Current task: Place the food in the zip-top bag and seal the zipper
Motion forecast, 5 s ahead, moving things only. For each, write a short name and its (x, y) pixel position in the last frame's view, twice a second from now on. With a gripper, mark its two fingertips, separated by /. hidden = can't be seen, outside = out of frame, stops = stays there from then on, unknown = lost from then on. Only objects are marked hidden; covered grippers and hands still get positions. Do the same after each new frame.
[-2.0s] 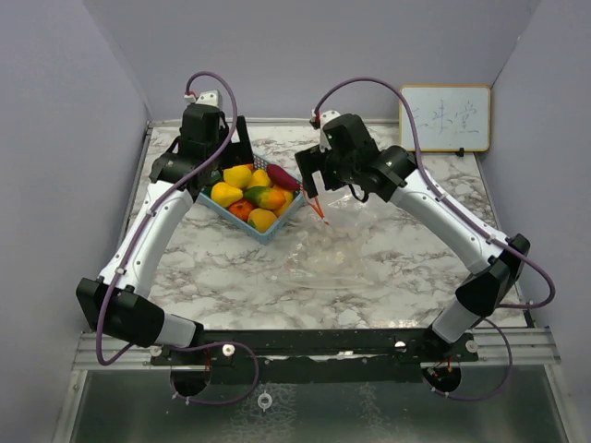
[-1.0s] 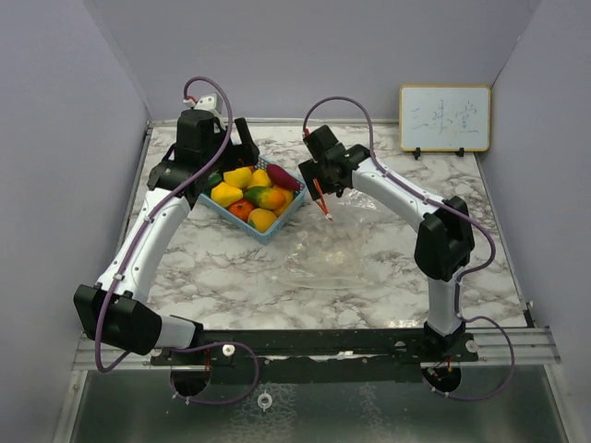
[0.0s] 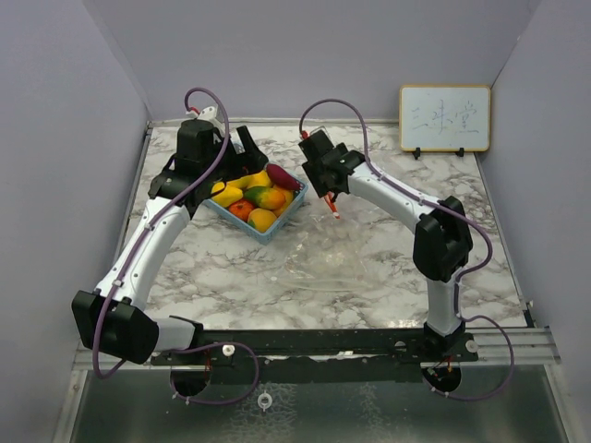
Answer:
clear zip bag with red zipper: (349, 201) (360, 195) (375, 186) (381, 183) (382, 183) (385, 184) (386, 182) (366, 167) (343, 152) (338, 155) (331, 155)
robot's left gripper: (238, 166)/(267, 158) (240, 170)/(268, 163) (240, 170)/(268, 164) (240, 170)/(268, 163) (242, 172)/(269, 165) (242, 174)/(269, 167) (243, 176)/(270, 168) (254, 166)/(276, 160) (293, 145)/(315, 137) (307, 160)/(328, 153) (322, 161)/(322, 161)
robot's right gripper: (328, 187)/(350, 175) (326, 196)/(349, 181) (348, 189)/(354, 184) (355, 172)/(360, 168) (342, 190)/(365, 174) (361, 195)/(382, 179) (385, 193)/(391, 188) (369, 161)/(371, 160) (345, 154)/(347, 153) (339, 157)/(341, 157) (339, 157)/(340, 156)

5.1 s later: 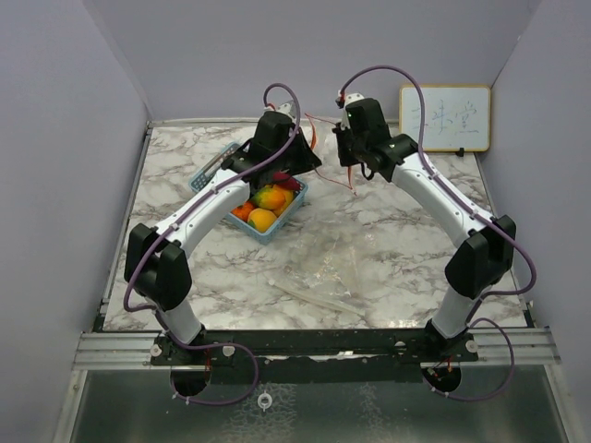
clear zip bag with red zipper: (331, 155) (319, 156) (307, 162) (294, 166) (288, 145) (279, 138) (241, 122) (212, 123) (214, 127) (213, 126) (225, 137)
blue plastic basket: (249, 193) (249, 193) (249, 193) (249, 193) (249, 193) (249, 193) (249, 193) (249, 193) (250, 193) (258, 183) (288, 177)
green-orange mango: (265, 197) (265, 197) (265, 197) (265, 197) (265, 197) (265, 197) (265, 197) (265, 197) (266, 197) (271, 190) (296, 186)
purple sweet potato: (283, 177) (283, 177) (283, 177) (283, 177) (283, 177) (283, 177) (283, 177) (283, 177) (283, 178) (291, 175) (317, 178)
round yellow lemon: hidden hidden hidden (237, 175) (237, 175) (237, 175) (237, 175) (237, 175) (237, 175) (248, 165) (282, 157)
yellow pear: hidden hidden (225, 194) (225, 194) (225, 194) (225, 194) (225, 194) (225, 194) (226, 194) (233, 181) (263, 169)
yellow bell pepper: (260, 181) (260, 181) (260, 181) (260, 181) (260, 181) (260, 181) (260, 181) (260, 181) (260, 180) (268, 174) (299, 172)
small red-orange pumpkin: (241, 209) (241, 209) (241, 209) (241, 209) (241, 209) (241, 209) (241, 209) (241, 209) (242, 209) (246, 198) (271, 188)
yellow-orange peach with leaf: (261, 220) (261, 220) (261, 220) (261, 220) (261, 220) (261, 220) (261, 220) (261, 220) (262, 219) (263, 210) (283, 203)
oblong orange mango: (282, 200) (282, 200) (282, 200) (282, 200) (282, 200) (282, 200) (282, 200) (282, 200) (282, 200) (285, 195) (308, 195)
orange persimmon with green top: hidden hidden hidden hidden (240, 164) (240, 164) (240, 164) (240, 164) (240, 164) (253, 155) (291, 150)
dark green avocado: hidden hidden hidden hidden (214, 181) hidden (214, 181) (214, 181) (215, 181) (225, 169) (262, 158)
robot's left gripper: (320, 162)/(320, 162) (282, 138)/(282, 138) (257, 143)/(257, 143) (241, 124)/(241, 124) (243, 119)/(243, 119) (255, 132)/(255, 132) (190, 111)/(190, 111) (168, 117)/(168, 117) (169, 122)/(169, 122) (168, 122)/(168, 122) (171, 119)/(171, 119)
robot's right gripper: (339, 154)/(341, 154) (362, 139)/(363, 139) (327, 145)/(346, 140) (305, 136)/(332, 122) (286, 107)/(310, 102) (279, 115)/(304, 111) (321, 105)/(350, 106) (298, 178)/(320, 173) (301, 183)/(319, 178) (305, 184)/(309, 182) (369, 179)/(371, 179)

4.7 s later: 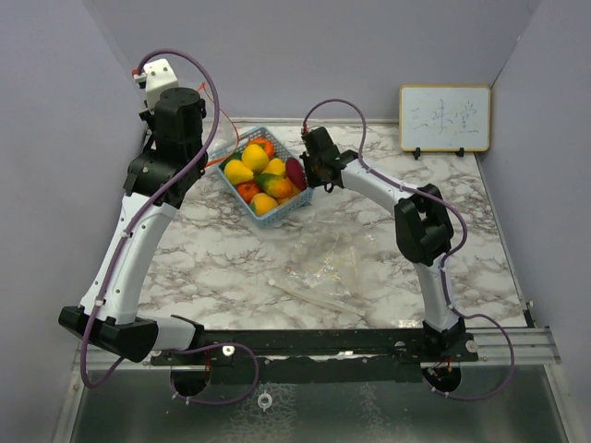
clear zip bag with red zipper: (212, 126) (234, 144) (256, 163) (274, 177) (280, 181) (286, 176) (292, 171) (291, 175) (289, 178) stops
blue plastic basket: (263, 176) (305, 177) (347, 177) (356, 177) stops
green-orange mango: (274, 186) (312, 187) (349, 188) (356, 188) (354, 190) (339, 166) (320, 146) (301, 165) (281, 185) (274, 193) (274, 193)
purple sweet potato: (295, 173) (332, 181) (369, 189) (378, 191) stops
round yellow lemon: (255, 158) (301, 157) (348, 156) (357, 156) (356, 157) hidden hidden hidden (356, 157) stops
yellow pear: (237, 172) (281, 167) (325, 162) (334, 161) stops
yellow bell pepper: (273, 170) (316, 173) (359, 176) (368, 176) hidden hidden (361, 179) stops
small red-orange pumpkin: (248, 190) (287, 186) (326, 183) (334, 182) stops
yellow-orange peach with leaf: (263, 204) (297, 202) (330, 200) (337, 199) (330, 199) stops
oblong orange mango: (287, 192) (323, 197) (359, 202) stops
orange persimmon with green top: (261, 149) (312, 151) (363, 154) hidden hidden hidden (371, 159) hidden hidden hidden hidden
dark green avocado: (232, 161) (283, 156) (333, 151) (344, 150) (344, 150) hidden hidden hidden hidden (344, 150) (342, 150)
robot's left gripper: (167, 120)/(167, 120) (182, 118)/(182, 118) (228, 151)/(228, 151) (253, 167)/(253, 167) (262, 170)/(262, 170) (266, 162)/(266, 162) (275, 162)/(275, 162) (280, 158)/(280, 158) (283, 160)/(283, 160) stops
robot's right gripper: (314, 181)/(316, 180) (388, 192)/(390, 192) (386, 207)/(400, 206) (362, 172)/(384, 170) (341, 193)/(362, 190) (344, 191)/(361, 188) (310, 158)/(323, 154) (294, 170)/(308, 169) (306, 154)/(338, 152) (358, 187)/(389, 187) (369, 191)/(389, 188)

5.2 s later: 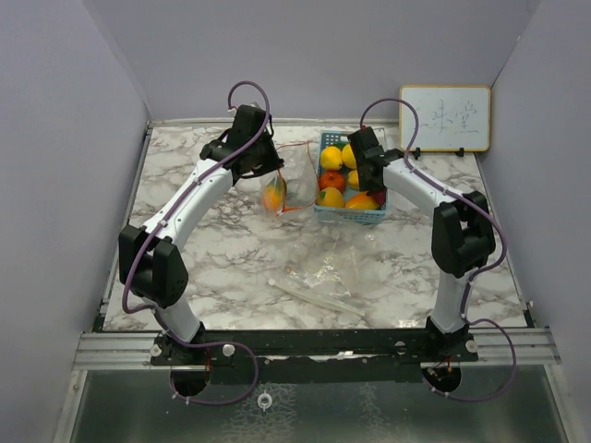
purple sweet potato: (377, 190) (368, 192) (360, 202) (343, 195) (324, 184) (307, 178) (291, 186) stops
round yellow lemon: (354, 156) (349, 158) (349, 162) (349, 163) (349, 165) (349, 166) (349, 166) (348, 165) (348, 164) (348, 164) (315, 131)
robot's right gripper: (372, 186)/(387, 184) (358, 184)/(377, 179) (345, 196)/(367, 190) (347, 200)/(360, 196) (308, 161)/(318, 157) (288, 166)/(313, 165) (311, 148)/(342, 146) (332, 159)/(363, 158) (338, 159)/(366, 158) (344, 165)/(365, 164) (316, 135)/(336, 129)

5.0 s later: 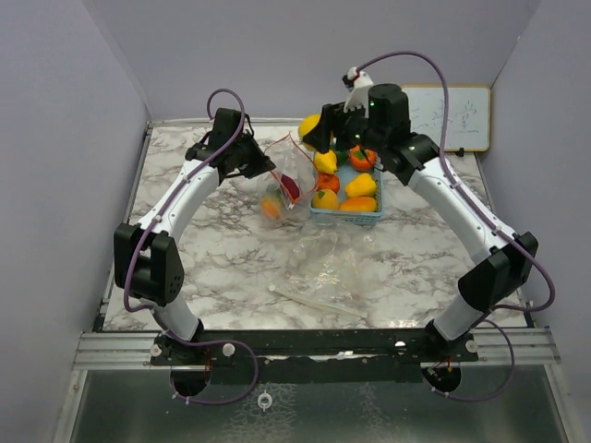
clear zip bag with red zipper: (287, 179) (286, 180) (284, 184) (284, 184) (284, 184) (283, 184) (282, 185) (275, 189) (273, 187) (283, 170) (282, 182)
green-orange mango: (272, 203) (270, 203) (264, 205) (264, 205) (264, 205) (264, 205) (263, 205) (250, 204) (249, 203) (270, 184) (272, 190)
purple sweet potato: (288, 186) (288, 187) (284, 189) (284, 189) (284, 189) (283, 189) (282, 189) (264, 186) (264, 186) (284, 161) (289, 169)
round yellow lemon: (312, 128) (295, 182) (284, 197) (284, 197) (284, 197) (283, 198) (283, 198) (273, 201) (273, 201) (287, 179) (288, 189)
yellow pear: (325, 162) (325, 162) (325, 162) (325, 161) (325, 159) (314, 164) (296, 177) (292, 196) (293, 197) (293, 182) (287, 201)
robot's left gripper: (274, 166)/(274, 166) (274, 165)/(274, 165) (274, 165)/(274, 165) (274, 166)/(274, 166) (273, 165)/(273, 165) (273, 165)/(273, 165) (273, 165)/(273, 165) (274, 166)/(274, 166) (277, 160)/(277, 160) (272, 131)/(272, 131) (273, 156)/(273, 156)
robot's right gripper: (307, 138)/(327, 132) (285, 166)/(312, 158) (325, 138)/(357, 137) (315, 166)/(342, 166) (323, 166)/(333, 166) (325, 142)/(335, 139) (297, 178)/(314, 172) (319, 158)/(350, 155) (337, 182)/(368, 183) (342, 189)/(373, 191) (341, 174)/(371, 180)

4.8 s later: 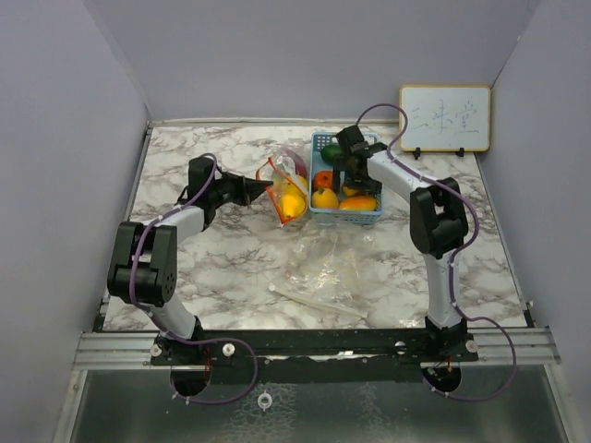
clear zip bag with red zipper: (284, 186) (280, 178) (279, 175) (278, 173) (278, 171) (276, 173) (274, 175) (272, 176) (272, 177) (274, 179) (283, 179)
green-orange mango: (281, 186) (261, 196) (261, 194) (260, 192) (260, 190) (257, 190) (254, 189) (252, 189) (250, 188) (251, 190) (258, 197)
purple sweet potato: (295, 166) (283, 173) hidden hidden hidden hidden hidden hidden hidden hidden hidden
round yellow lemon: (295, 187) (280, 192) (280, 190) (280, 189) (280, 188) (278, 189) (276, 190) (274, 191) (273, 192) (269, 195) (272, 191)
yellow pear: (292, 204) (282, 198) (284, 193) (286, 189) (287, 186) (287, 187) (287, 189) stops
yellow bell pepper: (356, 186) (357, 182) (330, 176) (302, 170) (284, 167) (286, 169) (288, 172) (290, 175) (291, 178) (294, 183) (300, 177)
robot's left gripper: (272, 181)/(272, 181) (273, 155)/(273, 155) (273, 149)/(273, 149) (272, 139)/(272, 139) (272, 143)/(272, 143) (272, 150)/(272, 150) (275, 151)/(275, 151) (275, 148)/(275, 148) (275, 148)/(275, 148) (276, 148)/(276, 148) (254, 164)/(254, 140)
robot's right gripper: (341, 189)/(370, 192) (342, 170)/(371, 177) (348, 174)/(368, 177) (316, 127)/(332, 123) (278, 157)/(292, 153) (284, 159)/(302, 156) (285, 164)/(312, 152) (284, 187)/(298, 171) (275, 193)/(284, 185) (272, 187)/(273, 186) (279, 160)/(280, 160)

